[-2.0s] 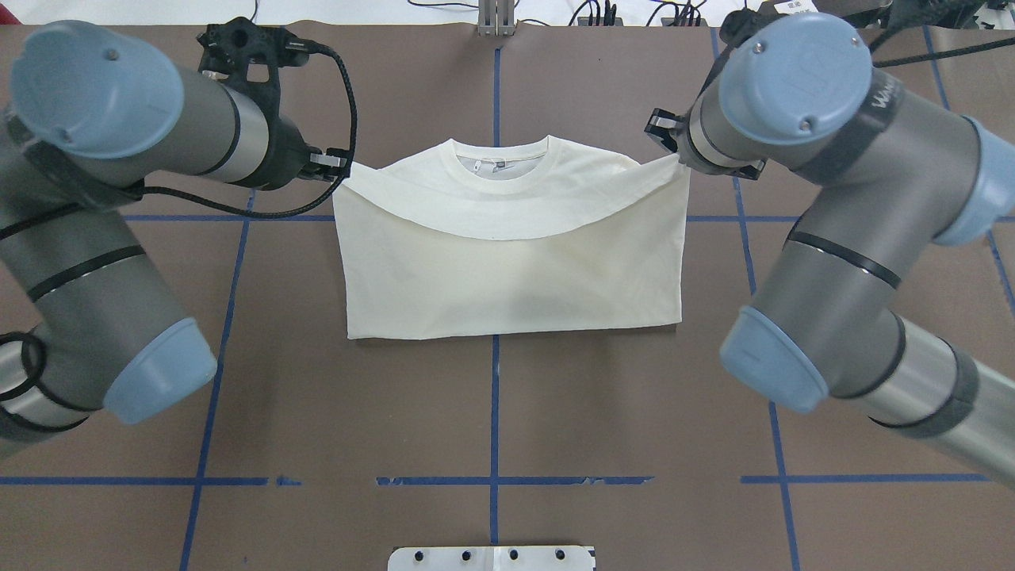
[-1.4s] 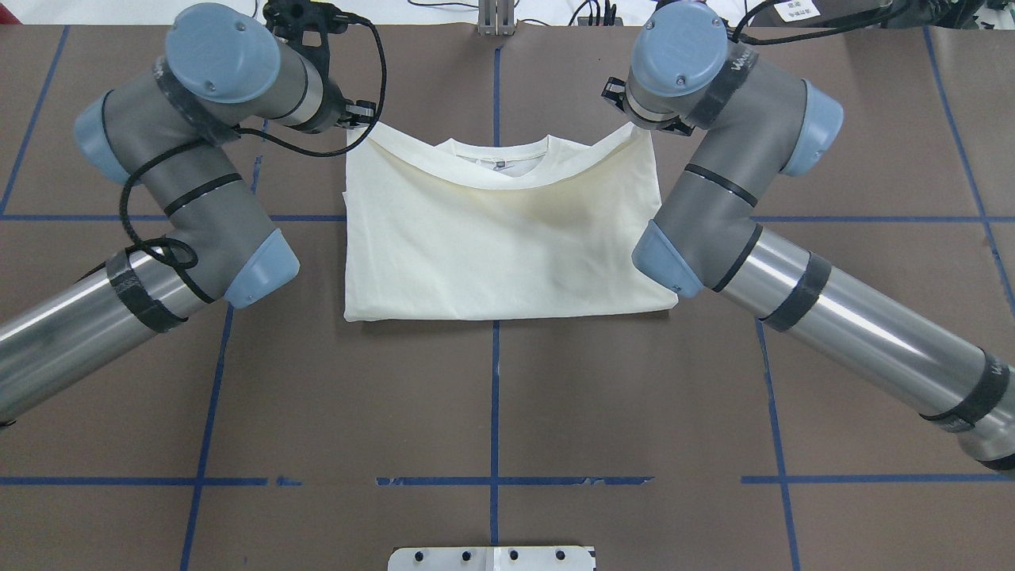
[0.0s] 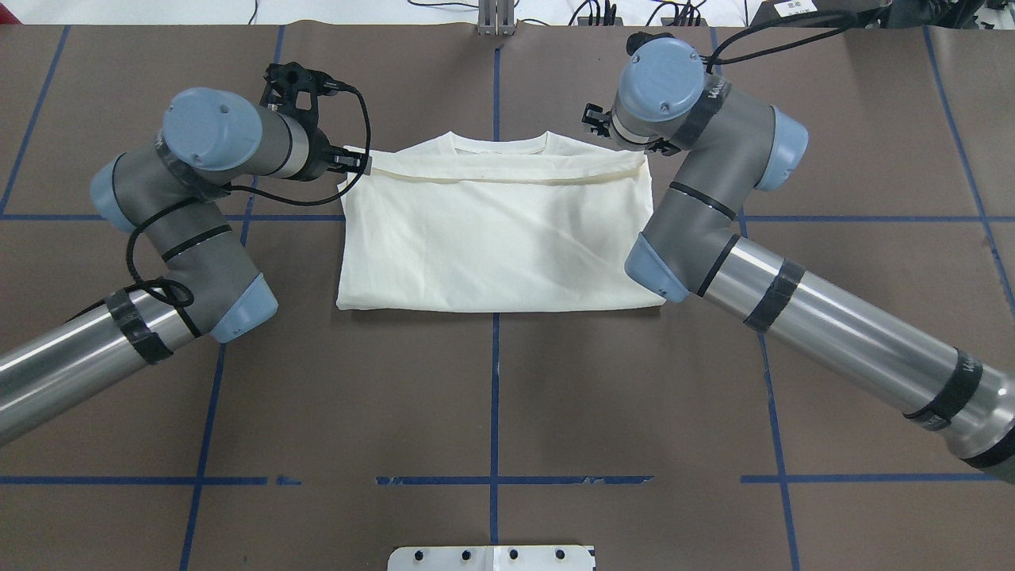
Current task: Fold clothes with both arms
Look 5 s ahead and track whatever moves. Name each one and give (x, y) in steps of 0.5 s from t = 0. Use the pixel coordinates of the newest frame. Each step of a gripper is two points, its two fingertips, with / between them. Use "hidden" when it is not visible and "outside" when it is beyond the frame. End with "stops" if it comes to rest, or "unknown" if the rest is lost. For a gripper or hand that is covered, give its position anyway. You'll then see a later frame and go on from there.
cream T-shirt: (498, 227) (498, 227) (498, 227) (498, 227) (498, 227) (496, 225) (485, 221) (434, 207) (401, 192) (394, 183) (390, 179)
robot's left gripper: (328, 161)/(362, 167) (298, 225)/(350, 235) (317, 302)/(359, 306) (333, 306)/(368, 310) (336, 307)/(371, 310) (352, 306)/(361, 307) (323, 267)/(324, 268) (244, 171)/(245, 171) (255, 89)/(256, 89) (234, 72)/(261, 85) (222, 78)/(272, 101)
robot's right gripper: (608, 138)/(645, 148) (626, 142)/(682, 152) (627, 143)/(683, 153) (625, 144)/(682, 154) (625, 145)/(682, 155) (626, 145)/(683, 155) (627, 146)/(684, 156) (629, 148)/(685, 158) (628, 147)/(685, 158) (587, 150)/(642, 162) (491, 151)/(533, 169)

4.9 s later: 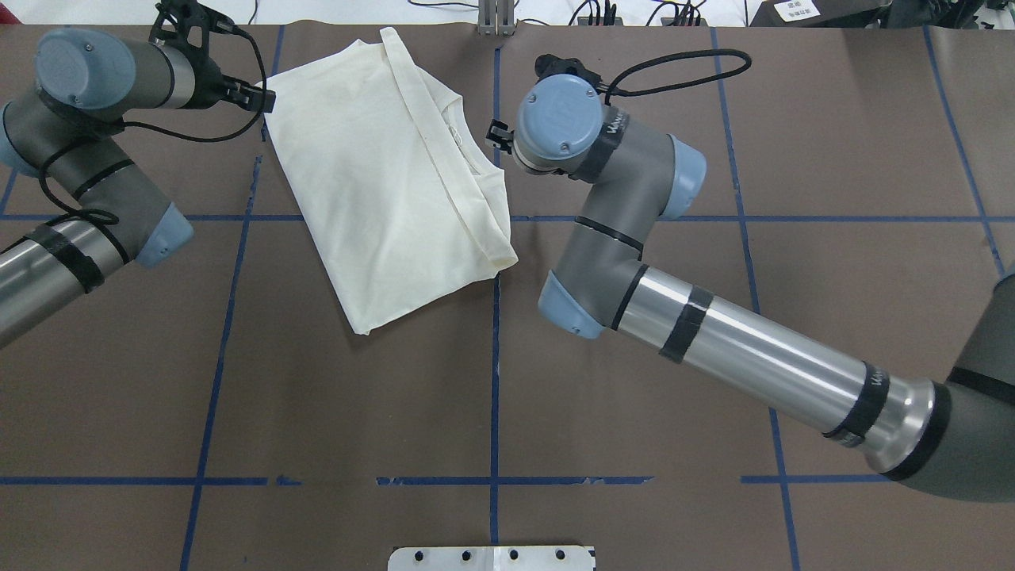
cream T-shirt: (390, 179) (390, 179) (390, 179) (390, 179) (393, 181) (418, 196) (452, 217) (475, 236) (487, 246) stops
robot's left gripper: (222, 75)/(271, 98) (227, 85)/(277, 107) (230, 91)/(279, 113) (229, 93)/(278, 115) (229, 94)/(279, 116) (232, 98)/(282, 120) (232, 101)/(280, 123) (232, 102)/(280, 124) (232, 103)/(281, 125) (240, 113)/(289, 133) (252, 125)/(299, 143)
robot's right gripper: (507, 149)/(554, 168) (480, 162)/(512, 175) (485, 179)/(511, 188) (486, 187)/(512, 195) (496, 190)/(496, 190) (514, 210)/(515, 210) (564, 270)/(565, 270) (589, 291)/(596, 293) (558, 303)/(602, 307) (534, 366)/(591, 349) (536, 372)/(593, 347)

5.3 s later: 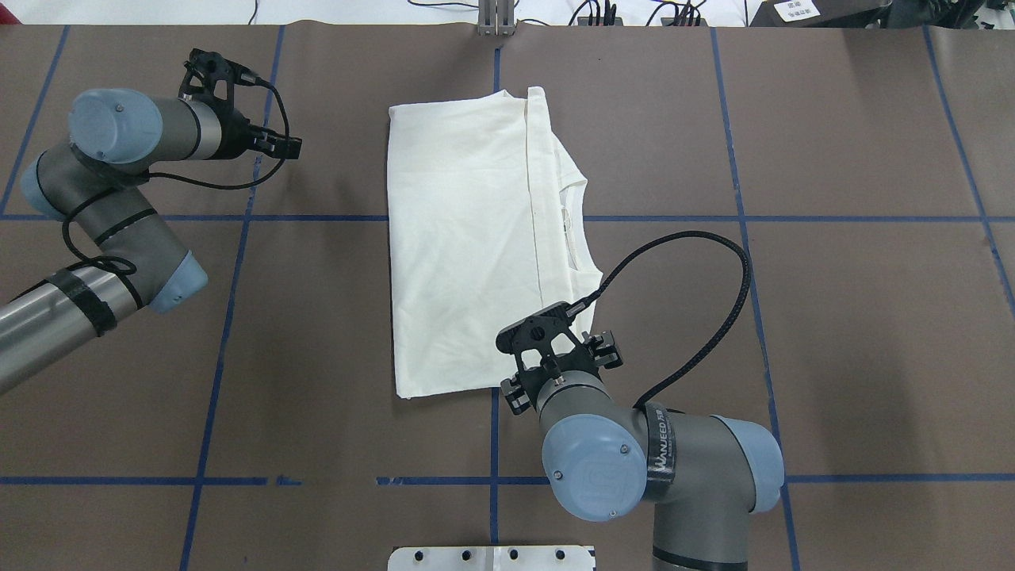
robot's left gripper: (251, 126)/(299, 145) (251, 127)/(298, 146) (258, 120)/(305, 140) (211, 125)/(258, 149) (151, 123)/(198, 156) stops
robot's right gripper: (527, 367)/(584, 339) (500, 337)/(563, 321) (501, 303)/(565, 287) (500, 300)/(563, 275) (508, 313)/(562, 276) (516, 348)/(555, 304) (534, 375)/(563, 333) (542, 377)/(566, 341) (547, 368)/(560, 348) (554, 358)/(557, 354) (575, 354)/(575, 354)

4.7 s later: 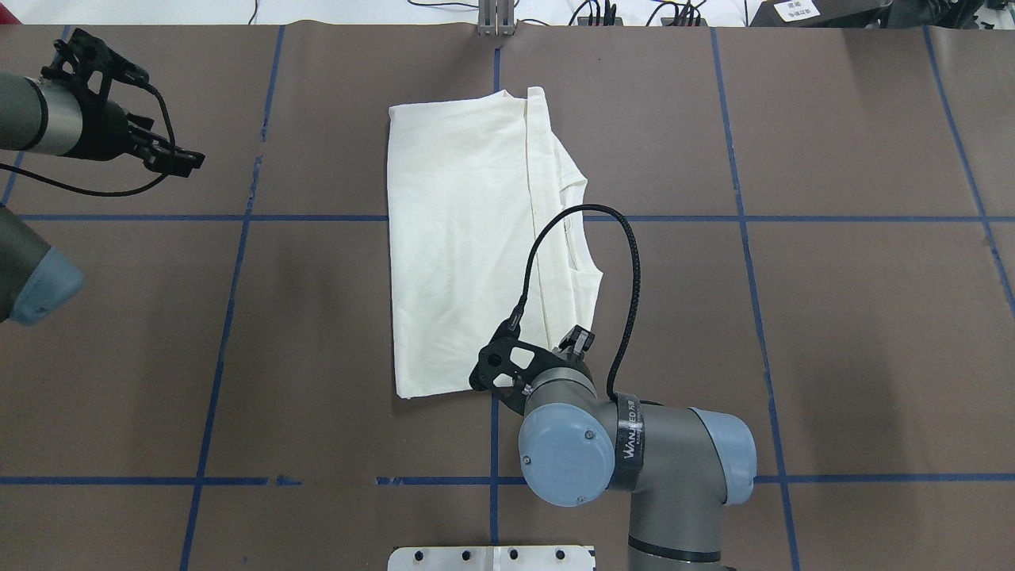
robot's left gripper: (154, 127)/(201, 161) (155, 128)/(202, 160) (155, 128)/(202, 160) (156, 127)/(204, 159) (172, 134)/(223, 155) (239, 217)/(290, 216) (357, 340)/(404, 319) (402, 362)/(439, 340) (388, 372)/(424, 350) (389, 377)/(421, 354) (398, 389)/(430, 367)
robot's right gripper: (558, 355)/(559, 354) (598, 358)/(598, 358) (605, 374)/(607, 373) (577, 357)/(614, 332) (555, 299)/(617, 292) (563, 269)/(620, 290) (583, 265)/(632, 297) stops

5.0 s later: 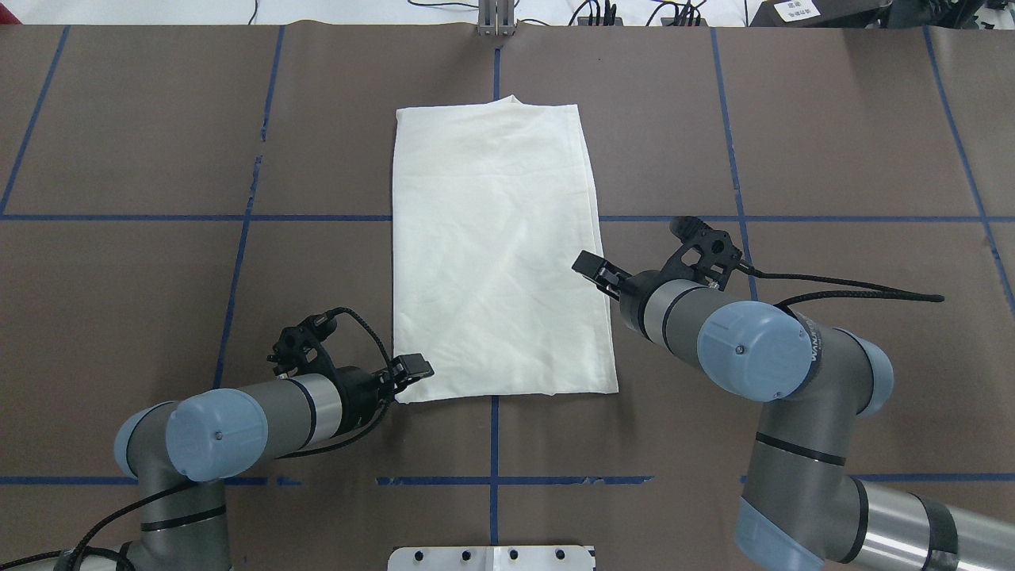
cream T-shirt: (500, 251) (500, 251) (500, 251) (500, 251) (500, 251) (500, 251) (500, 251) (500, 251) (500, 251) (506, 282) (512, 301)
robot's left gripper: (398, 390)/(430, 368) (409, 394)/(431, 379) (419, 386)/(421, 385) (421, 379)/(423, 378) (422, 379)/(424, 378) (421, 376)/(423, 375) (420, 376)/(422, 375) (423, 384)/(424, 383) (426, 387)/(428, 386) (429, 385)/(431, 383) (421, 397)/(423, 395)
robot's right gripper: (582, 266)/(630, 298) (582, 266)/(630, 298) (579, 271)/(627, 303) (557, 311)/(601, 346) (555, 364)/(595, 397) (551, 370)/(589, 402) (539, 357)/(574, 388) (545, 354)/(563, 371) (555, 359)/(556, 360) (551, 378)/(553, 380) (563, 426)/(564, 428)

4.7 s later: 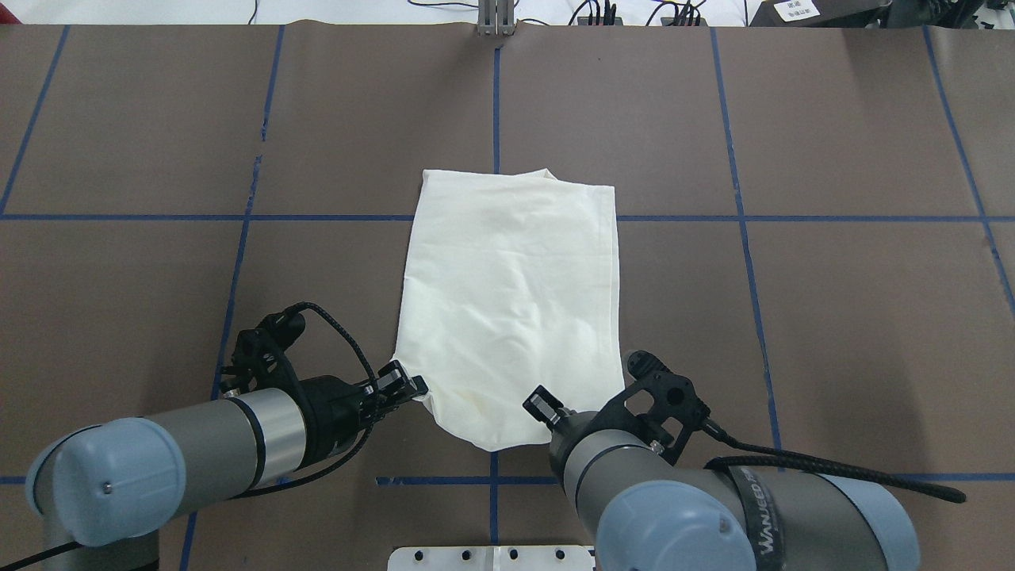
cream T-shirt: (511, 305) (513, 298) (514, 290) (513, 280) (514, 271) (514, 265) (514, 260) stops
robot's left gripper: (422, 386)/(424, 384) (432, 394)/(435, 392) (435, 302)/(437, 300) (443, 231)/(445, 230) (449, 192)/(452, 190) (448, 180)/(450, 179) (443, 182)/(445, 181) (427, 184)/(452, 178) (387, 201)/(437, 199) (412, 241)/(457, 243) (422, 264)/(463, 268)
robot's right gripper: (557, 412)/(559, 413) (569, 413)/(571, 414) (572, 339)/(574, 340) (559, 275)/(560, 277) (555, 232)/(556, 233) (566, 215)/(567, 216) (563, 212)/(565, 213) (559, 196)/(579, 210) (559, 181)/(614, 207) stops

